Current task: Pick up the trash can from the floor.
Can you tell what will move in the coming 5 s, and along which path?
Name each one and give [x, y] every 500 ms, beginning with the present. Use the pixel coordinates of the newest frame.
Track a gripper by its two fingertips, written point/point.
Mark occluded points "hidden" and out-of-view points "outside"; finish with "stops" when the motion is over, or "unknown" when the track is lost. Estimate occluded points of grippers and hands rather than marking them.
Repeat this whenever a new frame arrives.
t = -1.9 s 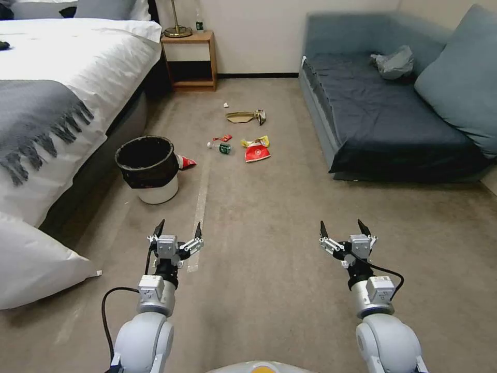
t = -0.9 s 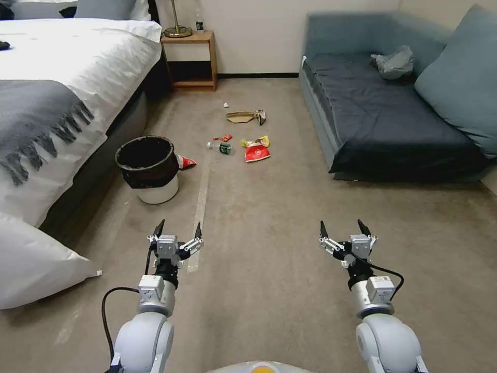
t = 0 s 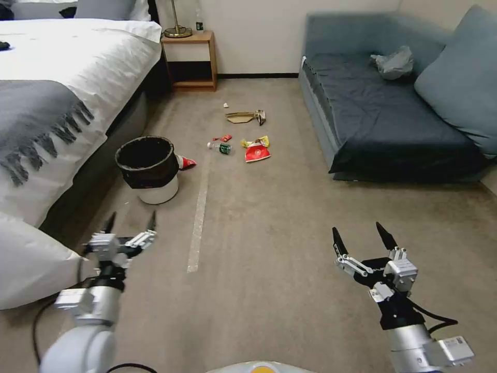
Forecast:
white trash can with black liner: [148, 169] [148, 169] [148, 169] [169, 165] [190, 160] [197, 159] [196, 159] [196, 162] [194, 168] [191, 177] [188, 186]
robot's left gripper: [115, 210]/[155, 208] [93, 210]/[134, 207] stops
robot's right gripper: [379, 223]/[336, 228] [375, 228]/[334, 232] [374, 229]/[333, 233] [374, 229]/[333, 234] [373, 229]/[332, 234] [376, 228]/[335, 233] [376, 227]/[335, 234] [372, 232]/[333, 240] [369, 234]/[330, 241] [367, 235]/[328, 243] [363, 236]/[325, 245]

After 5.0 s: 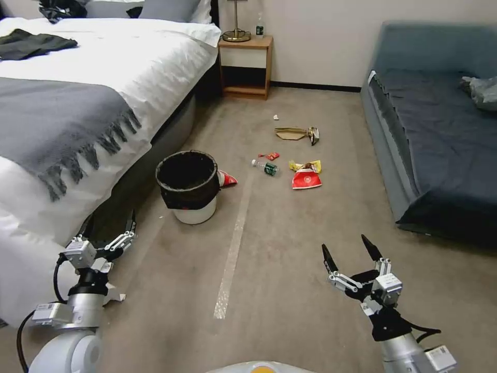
white trash can with black liner: [188, 186] [185, 195] [181, 206] [178, 218] [177, 225] stops
robot's left gripper: [93, 211]/[133, 207] [92, 212]/[133, 208] [92, 211]/[133, 207] [91, 211]/[132, 207] [91, 211]/[132, 207] [84, 207]/[120, 193] [98, 220]/[125, 199] [114, 228]/[137, 206] [122, 234]/[142, 212] [133, 234]/[152, 212] [142, 233]/[154, 220]
robot's right gripper: [363, 236]/[325, 245] [362, 236]/[324, 246] [361, 236]/[323, 246] [359, 236]/[321, 247] [361, 233]/[322, 244] [361, 232]/[321, 244] [352, 232]/[314, 248] [346, 234]/[308, 252] [343, 237]/[305, 257] [339, 239]/[302, 260] [337, 239]/[301, 261]

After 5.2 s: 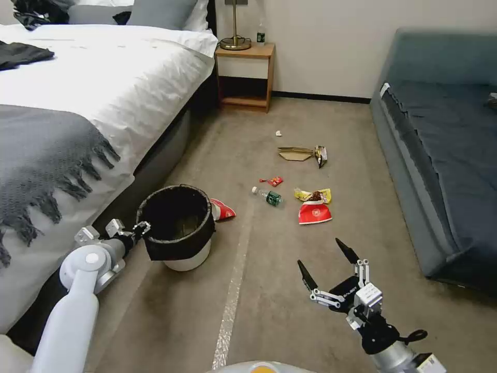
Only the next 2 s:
white trash can with black liner: [176, 227] [173, 220] [171, 220] stops
robot's left gripper: [144, 231]/[152, 222] [144, 231]/[144, 231] [136, 228]/[137, 228] [129, 222]/[130, 222] [132, 223]/[133, 223]

